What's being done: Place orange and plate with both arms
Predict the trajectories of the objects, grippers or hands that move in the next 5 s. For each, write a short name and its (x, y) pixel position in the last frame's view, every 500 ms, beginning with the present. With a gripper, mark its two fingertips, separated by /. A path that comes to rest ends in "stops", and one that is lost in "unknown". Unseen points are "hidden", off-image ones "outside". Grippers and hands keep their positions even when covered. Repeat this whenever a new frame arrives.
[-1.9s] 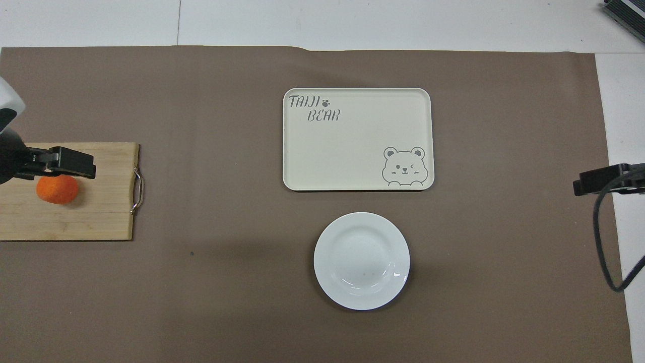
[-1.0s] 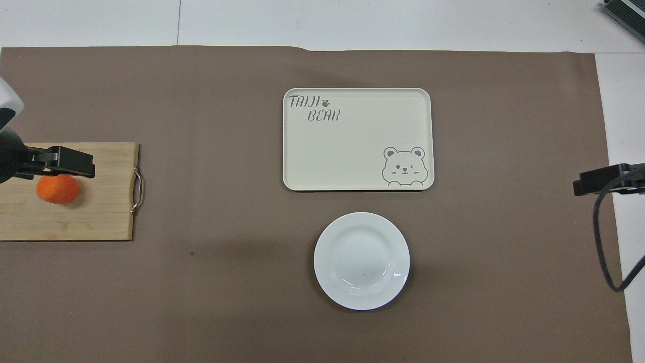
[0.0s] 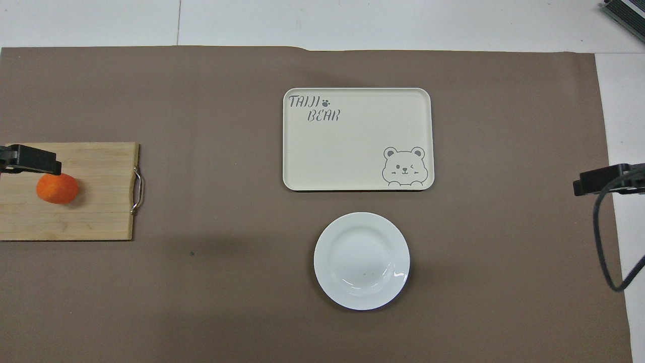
orange: (57, 189) (57, 189) (57, 189) (57, 189) (57, 189) (57, 189) (57, 189) (58, 188) (57, 187) (48, 176) (36, 158)
robot's left gripper: (28, 167)/outside (26, 173)/outside (33, 178)/outside (43, 179)/(1, 175) (58, 181)/(19, 178) (60, 181)/(21, 178) (65, 183)/(27, 182) (74, 187)/(37, 189) (76, 194)/(47, 196) (65, 183)/(37, 184) (57, 166)/(26, 165)

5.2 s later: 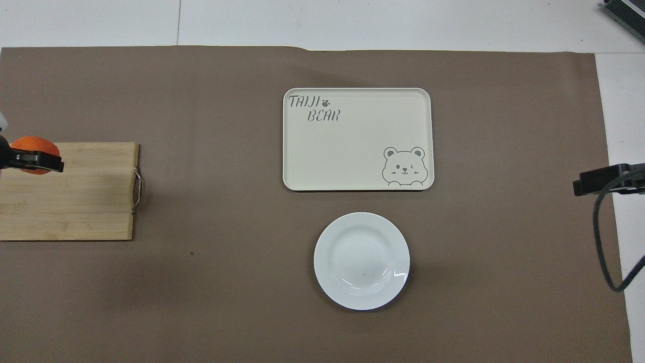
orange: (34, 155) (68, 157) (98, 158) (139, 163) (211, 184) hidden hidden (365, 257) hidden hidden (367, 258)
robot's left gripper: (56, 168)/(22, 166) (91, 170)/(56, 170) (140, 171)/(105, 169) (198, 182)/(163, 180) (261, 204)/(226, 205) (323, 221)/(291, 225) (359, 232)/(330, 238) (383, 258)/(356, 264) (381, 258)/(348, 265) (371, 234)/(333, 244) (327, 188)/(284, 197)

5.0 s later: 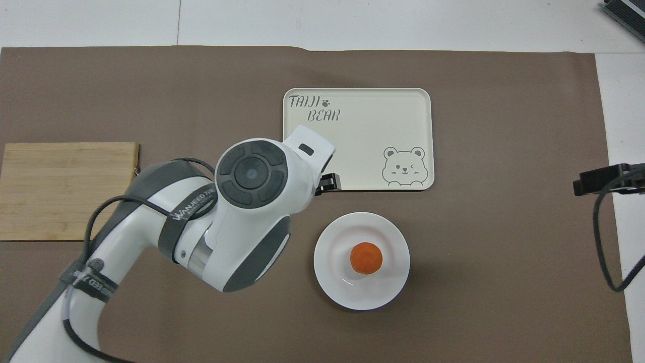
robot's left gripper: (324, 186)/(282, 195) (234, 147)/(188, 148) (134, 142)/(85, 140) (77, 156)/(24, 158) (67, 179)/(11, 180) (68, 185)/(12, 186) stops

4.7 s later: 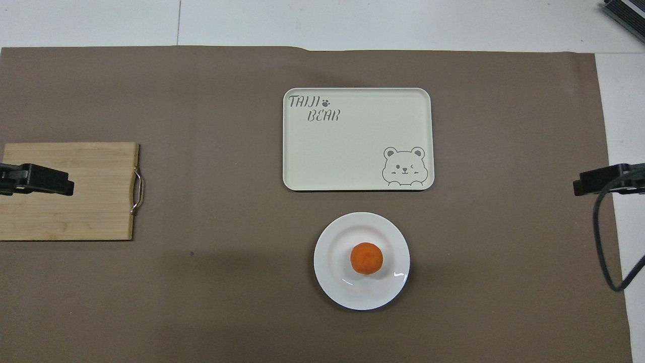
orange: (367, 258) (367, 258) (367, 258) (367, 258) (367, 258) (367, 258) (367, 258) (367, 258) (359, 248) (357, 235) (363, 227)
robot's right gripper: (640, 187)/(580, 188) (640, 187)/(580, 188) (640, 187)/(580, 188) (638, 201)/(578, 203) (516, 209)/(475, 212) (455, 231)/(427, 234) (414, 240)/(393, 240) (404, 247)/(383, 246) (393, 250)/(385, 249) (387, 251)/(386, 250) (391, 234)/(390, 234)

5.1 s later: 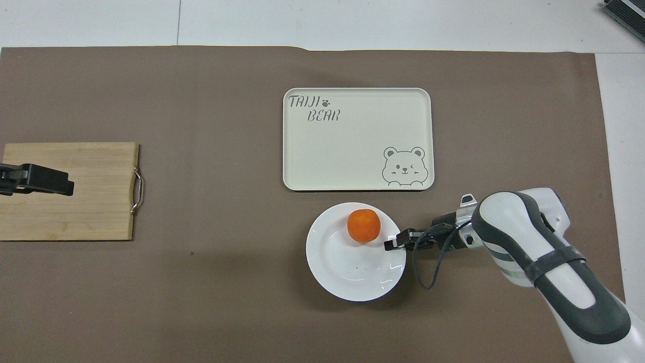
orange: (364, 225) (377, 199) (373, 142) (368, 128) (369, 134) stops
white plate: (356, 252) (361, 220) (355, 149) (352, 138) (356, 144) stops
robot's right gripper: (392, 227)/(391, 227) (391, 181)/(390, 181) (389, 143)/(387, 143) (383, 130)/(381, 130) (391, 136)/(389, 136) (394, 144)/(385, 144) (427, 133)/(401, 133) (474, 122)/(439, 126) (513, 128)/(473, 135) (536, 134)/(492, 141) (567, 159)/(518, 168)

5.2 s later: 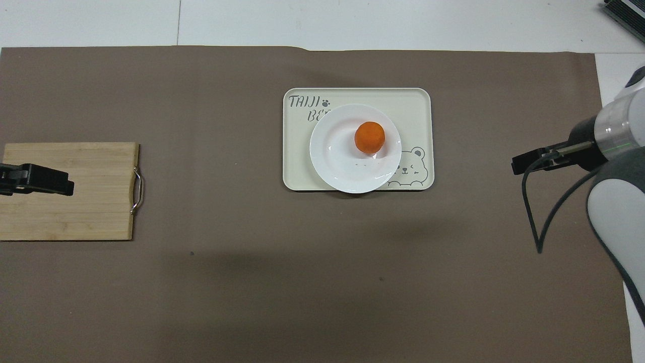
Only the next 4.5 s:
robot's right gripper: (577, 166)/(525, 174) (614, 204)/(556, 211) (612, 213)/(554, 219) (611, 213)/(554, 219) (611, 213)/(553, 219) (611, 213)/(553, 219) (613, 211)/(555, 217) (630, 196)/(572, 199) (641, 192)/(580, 195) (644, 192)/(582, 195)

